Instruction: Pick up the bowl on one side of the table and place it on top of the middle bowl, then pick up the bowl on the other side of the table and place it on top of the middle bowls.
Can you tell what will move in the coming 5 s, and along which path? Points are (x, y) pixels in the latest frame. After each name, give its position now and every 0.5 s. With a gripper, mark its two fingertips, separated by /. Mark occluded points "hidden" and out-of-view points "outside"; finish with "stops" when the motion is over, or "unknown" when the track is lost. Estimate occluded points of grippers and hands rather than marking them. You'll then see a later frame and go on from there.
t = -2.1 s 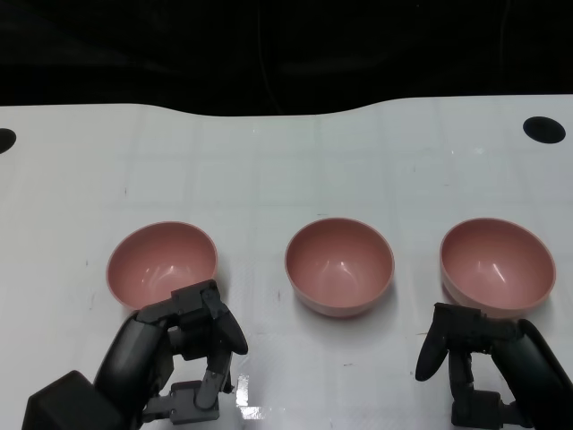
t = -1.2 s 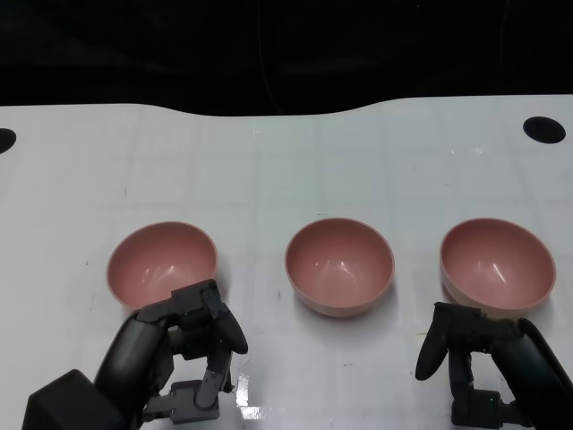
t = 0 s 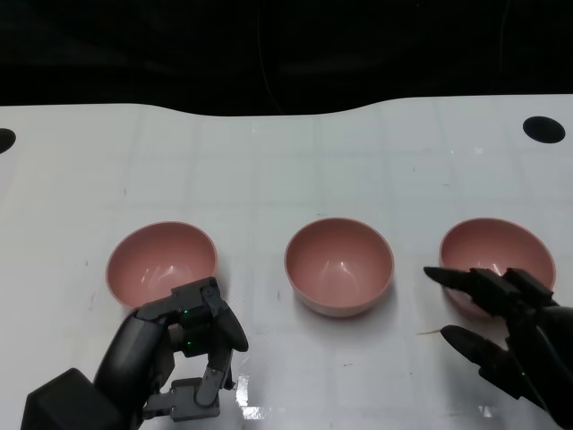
pink bowl: (497, 269) (497, 269) (497, 269) (499, 269) (491, 246) (481, 222) (459, 203) (396, 209) (356, 228) (340, 247) (338, 256)
left gripper: (245, 349)/(231, 387) (245, 349)/(231, 387) (250, 350)/(235, 388) (252, 348)/(238, 386) (252, 348)/(238, 386) (252, 348)/(238, 386) (252, 348)/(238, 386) (252, 349)/(238, 386) (252, 350)/(238, 387) (255, 351)/(240, 388) (258, 352)/(243, 389)
right gripper: (424, 269)/(441, 331) (461, 234)/(449, 334) (476, 234)/(469, 324) (471, 269)/(474, 331) (457, 254)/(460, 305) (444, 235)/(445, 278) (422, 221)/(424, 257) (368, 231)/(376, 266) (331, 249)/(343, 283) (316, 268)/(332, 302) (311, 280)/(330, 315)

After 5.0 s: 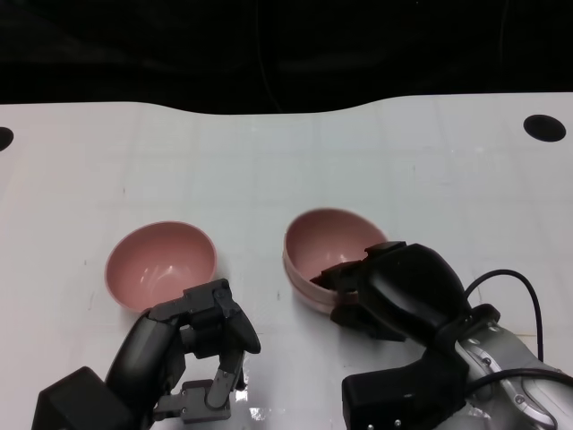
left gripper: (258, 352)/(243, 389) (258, 352)/(243, 389) (256, 351)/(242, 388) (257, 350)/(242, 386) (259, 332)/(242, 368) (254, 284)/(241, 341) (237, 228)/(238, 329) (207, 241)/(186, 337) (199, 265)/(178, 344) (189, 288)/(172, 341) (183, 286)/(173, 322)
right gripper: (311, 280)/(330, 315) (309, 257)/(336, 319) (322, 234)/(345, 307) (362, 258)/(391, 303) (390, 308)/(432, 313) (397, 340)/(444, 329) (399, 353)/(447, 333) (399, 350)/(447, 331) (397, 348)/(445, 330) stops

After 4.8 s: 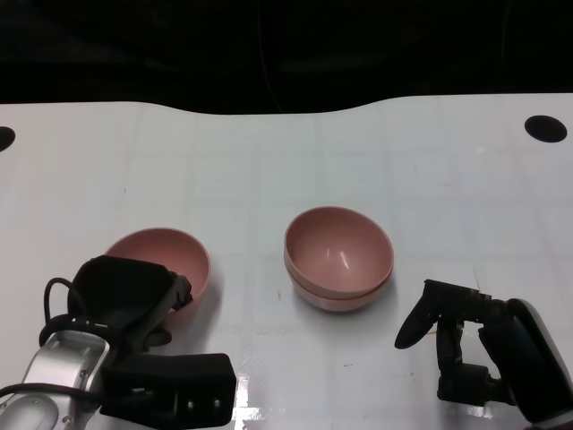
pink bowl: (157, 278) (154, 237) (165, 225) (206, 204) (249, 191) (292, 193) (319, 206) (332, 228) (338, 241) stops
left gripper: (186, 302)/(171, 338) (179, 263)/(176, 298) (183, 249)/(183, 288) (218, 233)/(219, 268) (256, 223)/(257, 256) (293, 223)/(293, 259) (322, 236)/(309, 269) (344, 250)/(312, 283) (368, 243)/(320, 295) (368, 210)/(322, 288) (330, 196)/(305, 286)

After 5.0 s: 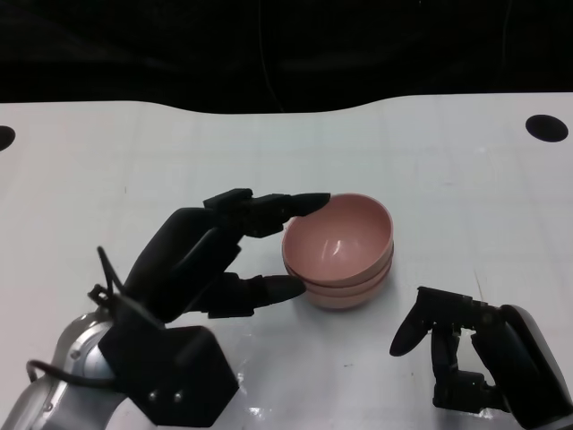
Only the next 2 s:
left gripper: (330, 196)/(305, 286) (290, 256)/(271, 312) (253, 300)/(244, 342) (248, 319)/(235, 366) (245, 324)/(232, 372)
right gripper: (391, 354)/(438, 333) (393, 357)/(440, 336) (399, 360)/(445, 340) (408, 366)/(451, 350) (412, 372)/(455, 356)

